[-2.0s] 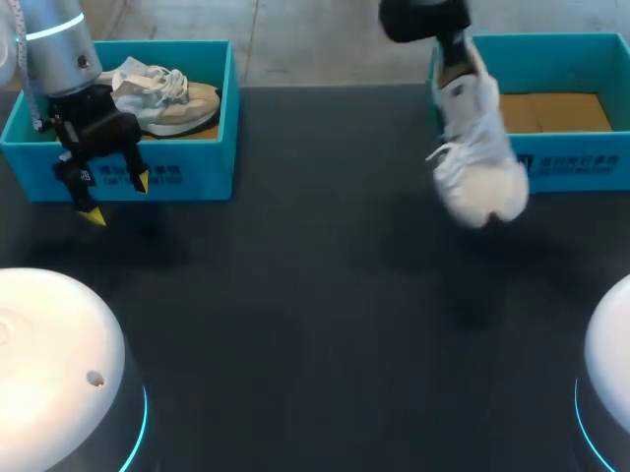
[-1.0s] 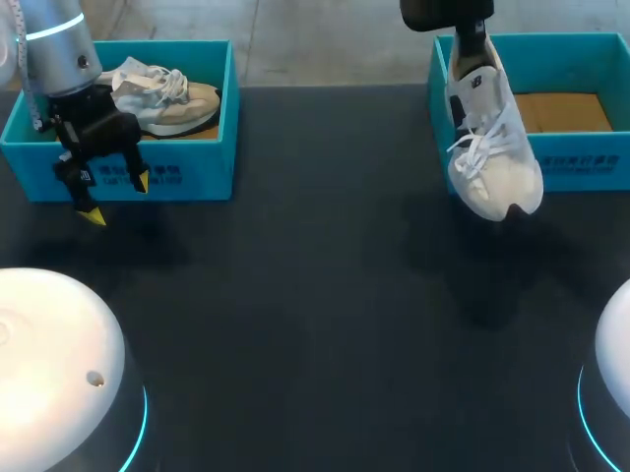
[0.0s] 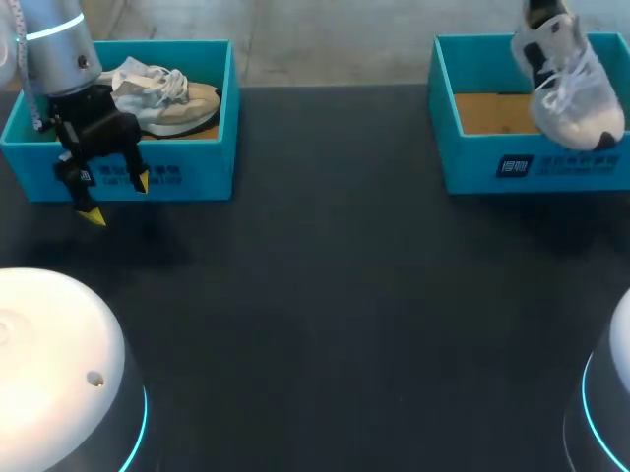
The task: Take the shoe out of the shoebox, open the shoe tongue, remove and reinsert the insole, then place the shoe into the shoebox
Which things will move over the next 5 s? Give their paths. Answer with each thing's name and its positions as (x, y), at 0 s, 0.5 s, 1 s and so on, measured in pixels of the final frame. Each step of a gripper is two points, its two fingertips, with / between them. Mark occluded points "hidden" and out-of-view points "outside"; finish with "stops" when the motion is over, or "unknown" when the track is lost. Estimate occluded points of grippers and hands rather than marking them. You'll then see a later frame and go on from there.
white and beige sneaker: (568, 77) (587, 61) (581, 61) (574, 59) (566, 51) (555, 42) (563, 41) (562, 55) (559, 64) (556, 76) (556, 80)
robot's right gripper: (539, 6)/(538, 1) outside (558, 3)/outside (589, 0)/outside (620, 12)/(624, 8) (624, 15)/outside outside outside outside outside outside

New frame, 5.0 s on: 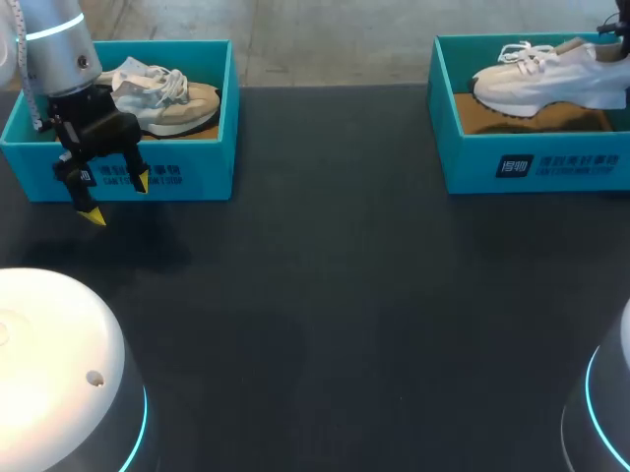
white and beige sneaker: (556, 80) (555, 85) (555, 90) (554, 98) (554, 107) (554, 115) (553, 119) (552, 122) stops
robot's right gripper: outside outside outside outside outside outside (628, 119)/outside (626, 122)/outside (625, 126)/outside stops

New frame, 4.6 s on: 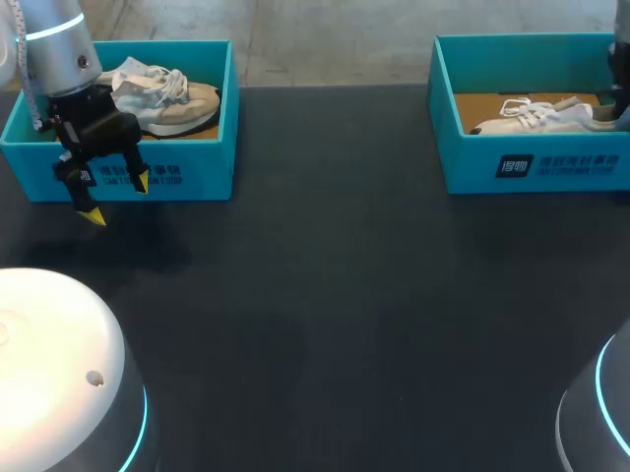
robot's right gripper: (624, 132)/(628, 132) (626, 130)/outside (624, 136)/outside (628, 133)/outside (623, 142)/(628, 141) (622, 144)/(628, 143) (621, 142)/(627, 141) (614, 139)/(620, 138) (614, 140)/(620, 139) (609, 135)/(627, 133) (608, 135)/(628, 133)

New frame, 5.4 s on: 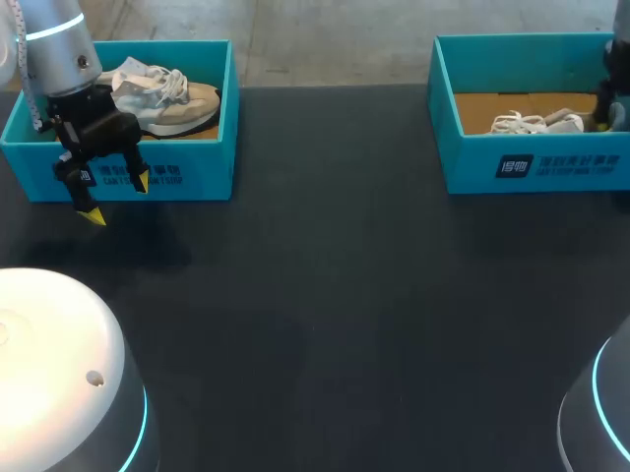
robot's left gripper: (140, 193)/(103, 222) (140, 193)/(103, 222) (139, 193)/(103, 222) (139, 193)/(103, 222) (139, 193)/(103, 222) (121, 161)/(76, 186) (91, 103)/(40, 119) (67, 69)/(17, 80) (74, 60)/(27, 67) (80, 62)/(34, 64) (92, 68)/(48, 69)
robot's right gripper: (604, 134)/outside (598, 121)/outside (598, 105)/outside (597, 88)/outside (598, 94)/outside stops

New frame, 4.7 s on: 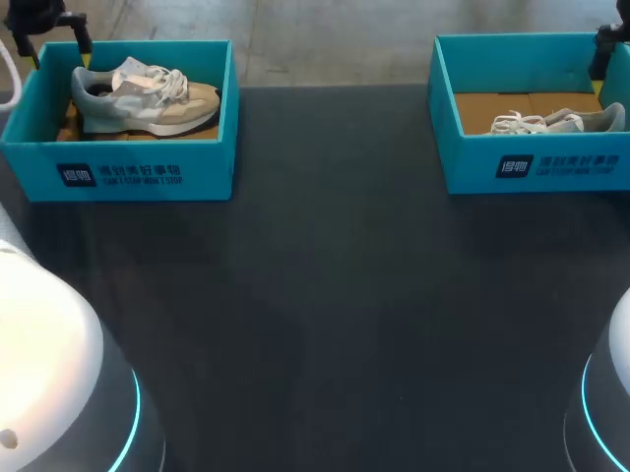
white and beige sneaker: (145, 101) (145, 101) (145, 101) (145, 101) (145, 101) (147, 101) (149, 100) (150, 96) (138, 78) (121, 52) (116, 35)
robot's left gripper: (84, 65)/(40, 67) (95, 73)/(52, 73) (96, 82)/(59, 81) (98, 90)/(64, 89) (99, 97)/(67, 96) (95, 102)/(73, 101) (88, 104)/(78, 103) (87, 103)/(79, 103) (72, 87)/(64, 86) (54, 65)/(46, 65) (41, 38)/(32, 38)

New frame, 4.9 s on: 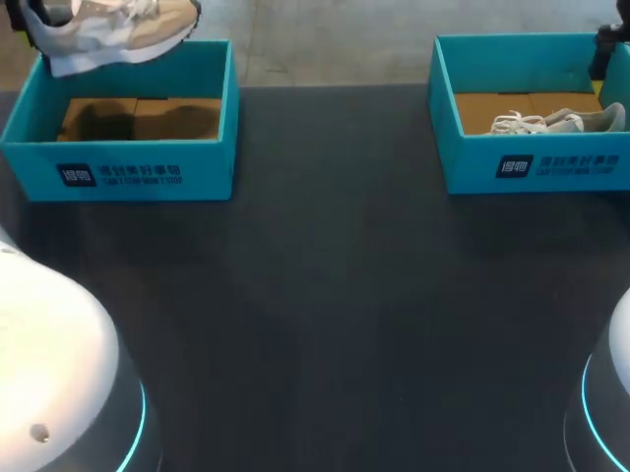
white and beige sneaker: (111, 29) (137, 55) (163, 85) (192, 133) (220, 182) (248, 222) (270, 242) (289, 259) (305, 272) (319, 290) (330, 306)
robot's left gripper: (41, 43)/(32, 43) (42, 40)/(33, 41) (76, 106)/(65, 106) (91, 157)/(80, 157) (115, 190)/(103, 189) (147, 225)/(136, 224) (173, 243)/(163, 242) (184, 253)/(173, 252) (204, 270)/(194, 270) (220, 283)/(210, 282) (237, 300)/(228, 299)

